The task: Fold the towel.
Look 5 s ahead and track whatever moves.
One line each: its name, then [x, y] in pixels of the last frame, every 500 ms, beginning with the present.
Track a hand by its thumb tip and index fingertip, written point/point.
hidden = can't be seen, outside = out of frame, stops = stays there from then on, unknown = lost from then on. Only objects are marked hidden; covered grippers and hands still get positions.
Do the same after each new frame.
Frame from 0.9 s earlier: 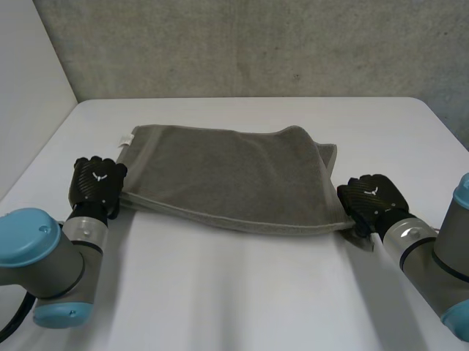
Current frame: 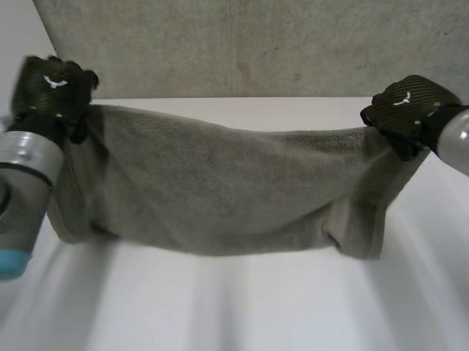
gray towel: [227, 186] [200, 57] [222, 138] [233, 196] [241, 200] [241, 203] [251, 203] [240, 206] [229, 208] [216, 207] [207, 209]
left robot hand: [80, 135]/[87, 106] [58, 46]/[62, 21] [67, 145]/[71, 117] [109, 168]/[118, 145] [128, 185]/[141, 140] [113, 201]/[127, 140] [118, 216]/[132, 143] [124, 212]/[135, 140] [130, 206]/[139, 134] [139, 192]/[143, 116] [150, 192]/[153, 118]
right robot hand: [402, 154]/[376, 130] [377, 58]/[363, 31] [392, 149]/[374, 122] [372, 167]/[355, 147] [362, 187]/[335, 147] [376, 216]/[348, 174] [385, 222]/[368, 201] [293, 223]/[271, 193] [212, 226]/[187, 191] [180, 241]/[160, 216] [170, 250]/[152, 230]

